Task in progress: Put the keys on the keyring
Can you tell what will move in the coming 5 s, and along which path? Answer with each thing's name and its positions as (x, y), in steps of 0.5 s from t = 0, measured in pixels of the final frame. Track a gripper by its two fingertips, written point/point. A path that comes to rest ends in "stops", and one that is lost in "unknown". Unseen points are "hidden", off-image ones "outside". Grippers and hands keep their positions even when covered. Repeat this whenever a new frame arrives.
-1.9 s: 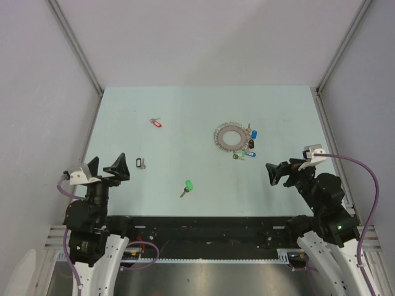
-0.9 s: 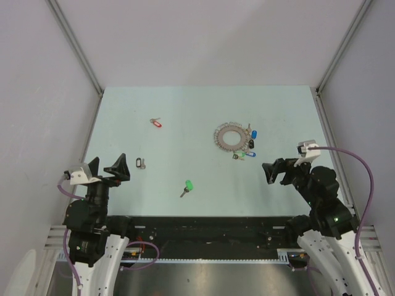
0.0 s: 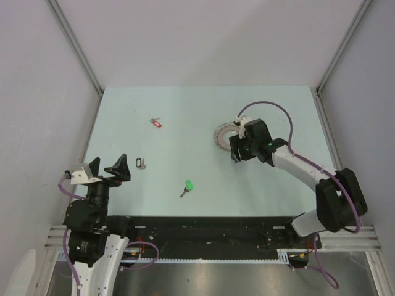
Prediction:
large metal keyring with keys: (235, 139) (235, 139) (235, 142) (237, 150) (237, 154) (236, 154) (236, 154) (235, 155) (232, 156) (226, 156) (216, 154)
robot's left gripper: (99, 157)/(123, 153) (99, 156)/(123, 153) (99, 156)/(124, 153) (99, 156)/(124, 153) (100, 156)/(124, 153) (100, 156)/(125, 153) (100, 156)/(125, 153) (101, 156)/(125, 154) (102, 156)/(126, 154) (142, 139)/(161, 147) (176, 124)/(191, 139)
robot's right gripper: (232, 157)/(244, 152) (225, 153)/(231, 149) (227, 150)/(231, 147) (227, 155)/(229, 154) (223, 163)/(230, 158) (227, 163)/(231, 158) (229, 167)/(231, 164) (228, 164)/(229, 162) (226, 162)/(226, 162) (218, 148)/(218, 148) (212, 139)/(212, 139)

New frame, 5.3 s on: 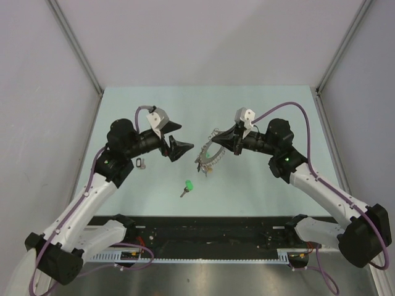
large metal keyring with keys: (210, 152) (205, 164) (208, 167) (207, 167) (207, 168) (206, 169) (201, 168) (198, 170) (201, 174) (199, 172) (204, 169)
robot's left gripper: (182, 127)/(194, 144) (191, 142)/(195, 156) (201, 157)/(201, 160) (202, 157)/(202, 160) (204, 158)/(204, 161) (205, 159)/(205, 160) (201, 159)/(201, 159) (198, 161)/(198, 161) (198, 162)/(198, 162) (199, 163)/(199, 163) (193, 151)/(195, 159)
robot's right gripper: (212, 138)/(212, 138) (206, 151)/(206, 151) (208, 156)/(208, 156) (208, 156)/(208, 156) (207, 156)/(207, 156) (205, 158)/(205, 158) (212, 157)/(214, 152) (206, 159)/(207, 151) (201, 163)/(201, 158) (198, 163)/(198, 161) (203, 157)/(203, 157)

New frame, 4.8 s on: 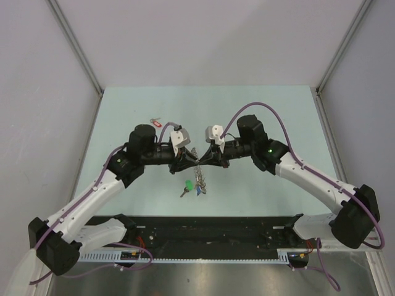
large metal keyring with keys: (198, 171) (212, 165) (207, 166) (210, 165) (205, 166) (202, 166) (205, 165) (206, 166) (203, 168) stops
robot's left gripper: (197, 160)/(198, 163) (190, 146)/(193, 155) (199, 152)/(200, 156) (202, 154)/(202, 156) (203, 156)/(203, 157) (203, 154)/(204, 157) (203, 154)/(204, 158) (204, 158)/(204, 158) (202, 157)/(202, 157) (199, 163)/(199, 163) (200, 164)/(200, 164)
robot's right gripper: (199, 162)/(199, 162) (210, 154)/(210, 154) (212, 154)/(212, 154) (209, 153)/(209, 153) (206, 153)/(206, 153) (205, 153)/(205, 153) (205, 153)/(205, 153) (204, 154)/(204, 154) (207, 156)/(209, 147) (204, 161)/(204, 153) (200, 165)/(200, 160)

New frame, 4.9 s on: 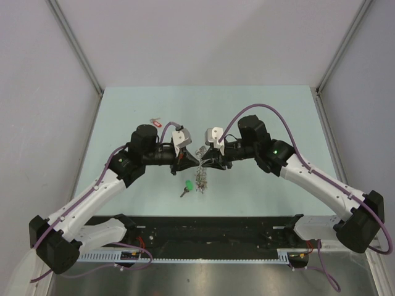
large metal keyring with keys: (202, 170) (207, 170) (212, 170) (213, 169) (207, 169) (205, 168) (207, 173) (206, 182) (205, 190) stops
robot's left gripper: (199, 163)/(199, 163) (199, 164)/(199, 164) (189, 150)/(192, 158) (200, 154)/(201, 159) (202, 156)/(203, 159) (203, 157)/(203, 160) (204, 160)/(204, 160) (203, 162)/(203, 162) (192, 150)/(199, 161) (153, 146)/(174, 156) (141, 147)/(163, 153)
robot's right gripper: (202, 165)/(202, 159) (200, 163)/(200, 163) (209, 155)/(209, 155) (211, 156)/(211, 156) (206, 157)/(206, 157) (204, 157)/(204, 157) (205, 160)/(205, 158) (206, 161)/(207, 154) (208, 173)/(211, 165) (208, 175)/(214, 171) (210, 174)/(217, 169)

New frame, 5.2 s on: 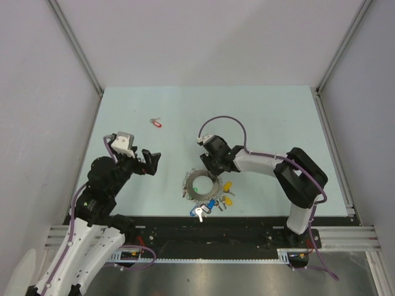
large metal keyring with keys: (205, 190) (204, 190) (215, 175) (222, 173) (224, 175) (224, 175) (224, 175) (225, 175) (231, 178) stops
key with green tag: (188, 189) (188, 189) (195, 179) stops
robot's left gripper: (138, 147)/(160, 153) (146, 148)/(166, 155) (146, 147)/(166, 154) (147, 148)/(167, 155) (147, 148)/(167, 155) (146, 149)/(166, 155) (146, 149)/(166, 155) (146, 149)/(166, 155) (147, 149)/(166, 156) (167, 154)/(183, 165) (203, 153)/(212, 167)
robot's right gripper: (211, 173)/(216, 169) (211, 168)/(211, 168) (225, 149)/(225, 149) (241, 161)/(248, 159) (221, 164)/(226, 160) (206, 162)/(208, 160) (209, 162)/(210, 161) (213, 161)/(213, 161) (218, 166)/(218, 166) (226, 163)/(234, 158) (256, 151)/(269, 149)

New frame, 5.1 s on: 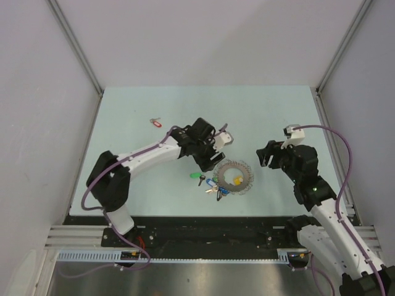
robot's left gripper: (205, 156)/(212, 169) (217, 160)/(218, 170) (220, 166)/(220, 172) (219, 169)/(219, 173) (220, 172)/(220, 172) (223, 169)/(223, 169) (223, 170)/(223, 170) (225, 167)/(225, 167) (225, 169)/(225, 169) stops
robot's right gripper: (257, 150)/(271, 149) (260, 149)/(273, 148) (261, 149)/(274, 147) (261, 149)/(274, 148) (260, 149)/(273, 148) (251, 152)/(263, 148) (239, 167)/(246, 162) (230, 172)/(234, 166) (227, 174)/(230, 170) (224, 174)/(227, 169) (223, 173)/(223, 173)

